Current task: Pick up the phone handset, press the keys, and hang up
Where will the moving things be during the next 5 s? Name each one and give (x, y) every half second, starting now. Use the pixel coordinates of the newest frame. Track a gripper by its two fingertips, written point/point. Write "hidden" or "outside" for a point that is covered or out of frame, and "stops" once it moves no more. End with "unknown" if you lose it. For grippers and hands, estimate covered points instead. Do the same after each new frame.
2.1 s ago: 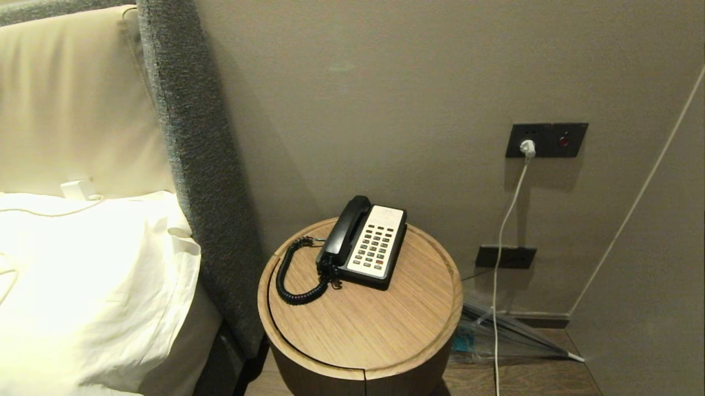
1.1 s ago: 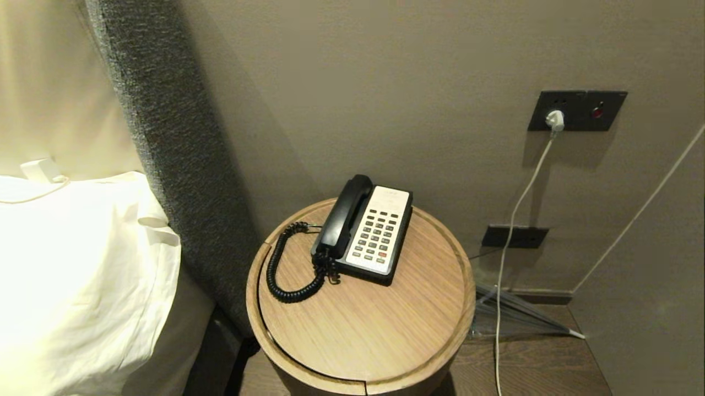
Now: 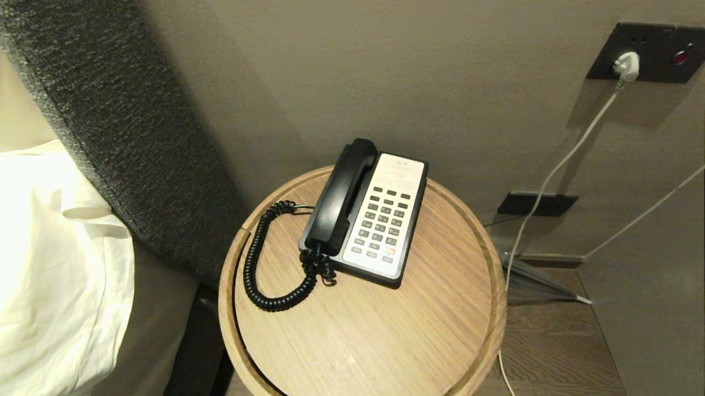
robot's left gripper: outside outside outside outside (1, 216)/(4, 217) (186, 147)/(189, 148) (247, 178)/(280, 193) (272, 171)/(324, 205) (290, 160)/(350, 200) (304, 160)/(366, 200) (304, 163)/(368, 200)

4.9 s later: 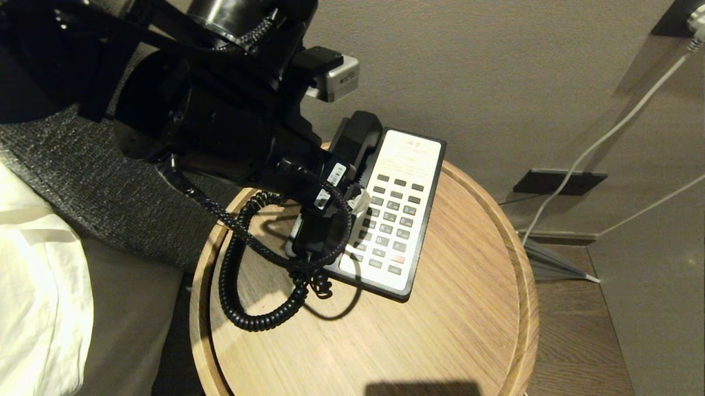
black phone handset: (337, 186) (337, 186) (331, 181) (285, 150) (178, 104) (52, 91) (24, 22) (17, 12) (21, 15) stops
robot's left gripper: (304, 163)/(367, 200) (319, 172)/(352, 192) (318, 173)/(345, 186) (281, 135)/(313, 139) (168, 83)/(195, 50) (3, 114)/outside outside outside outside outside outside
robot's right gripper: outside outside outside outside outside outside outside outside outside (496, 144)/(497, 144) (437, 177)/(438, 177)

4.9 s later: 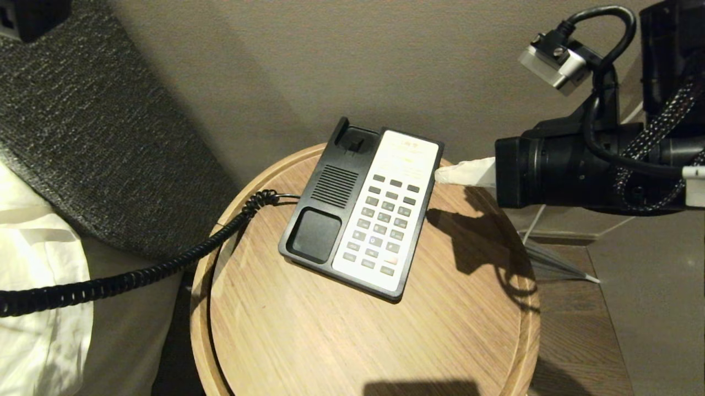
black phone handset: (24, 18) (25, 19) (24, 21) (22, 21) (21, 22) (21, 24) (23, 31) (24, 36) stops
robot's right gripper: (439, 175)/(440, 175) (425, 192)/(426, 192) (414, 204)/(416, 204) (412, 206)/(413, 206) (408, 205)/(409, 205) (406, 209)/(407, 209) (406, 209)/(407, 209) (400, 206)/(402, 205) (401, 214)/(402, 214) (398, 218)/(399, 217) (396, 220)/(398, 220)

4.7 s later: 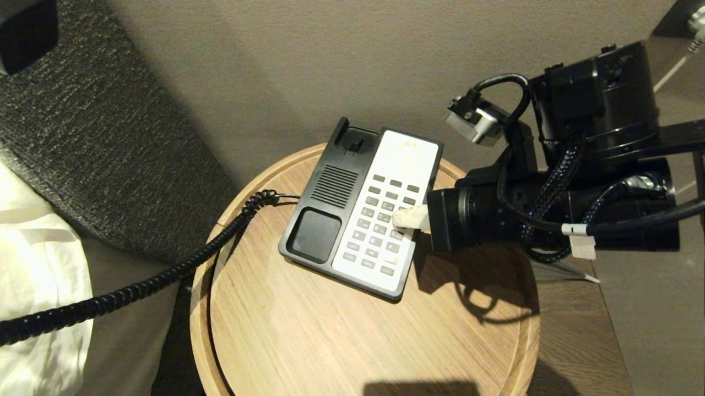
black phone handset: (21, 34) (22, 40) (23, 47) (24, 53) (22, 51) stops
robot's right gripper: (398, 219)/(399, 219) (397, 220)/(398, 219) (401, 218)/(402, 218) (401, 233)/(402, 233) (398, 237)/(400, 237) (393, 235)/(394, 234) (390, 242)/(391, 242) (392, 260)/(394, 259) (393, 268)/(395, 267) (391, 271)/(392, 270) (388, 274)/(390, 273)

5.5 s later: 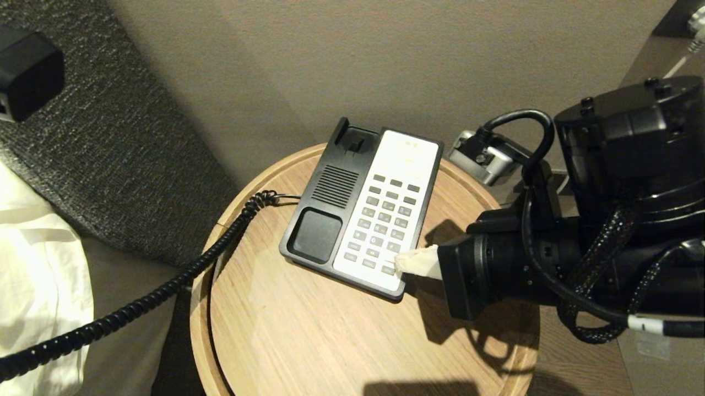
black phone handset: (22, 75) (26, 83) (24, 77) (20, 73) (19, 72) (22, 83) (69, 109) (213, 130) (305, 164) (328, 189) (330, 192)
robot's left gripper: outside outside outside outside outside outside (12, 162)/(21, 144) (201, 110)/(236, 110) (294, 138)/(330, 145) (314, 168)/(349, 175) (314, 187)/(346, 195)
robot's right gripper: (398, 261)/(400, 260) (406, 257)/(407, 256) (393, 260)/(394, 259) (388, 266)/(389, 265) (387, 270)/(389, 270) (389, 258)/(391, 257) (440, 229)/(441, 228) (548, 210)/(550, 209) (600, 222)/(601, 222) (609, 229)/(610, 229) (610, 230)/(611, 229)

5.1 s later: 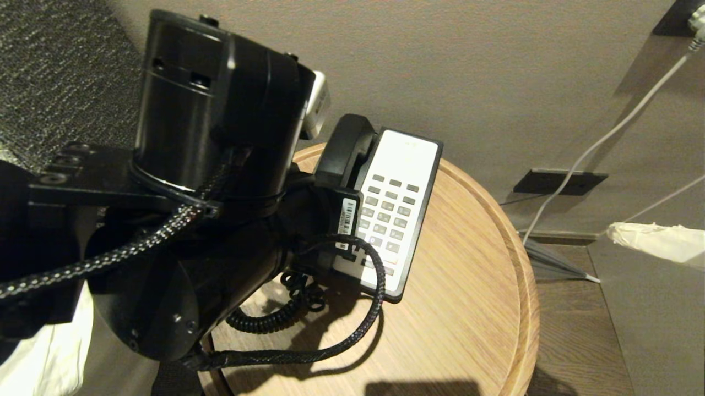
robot's left gripper: (314, 186)/(346, 193) (321, 185)/(353, 194) (311, 174)/(341, 183) (314, 175)/(344, 184) (320, 180)/(349, 189) (306, 173)/(357, 187) (278, 148)/(335, 160) (188, 131)/(191, 131) (28, 118)/(31, 117) outside outside
robot's right gripper: (610, 230)/(611, 230) (611, 235)/(612, 235) (608, 242)/(609, 242) (607, 242)/(608, 242) (605, 240)/(607, 239) (603, 252)/(604, 251) (600, 254)/(601, 253) (522, 237)/(523, 237) (408, 251)/(409, 250) (386, 277)/(387, 276) (383, 270)/(384, 269)

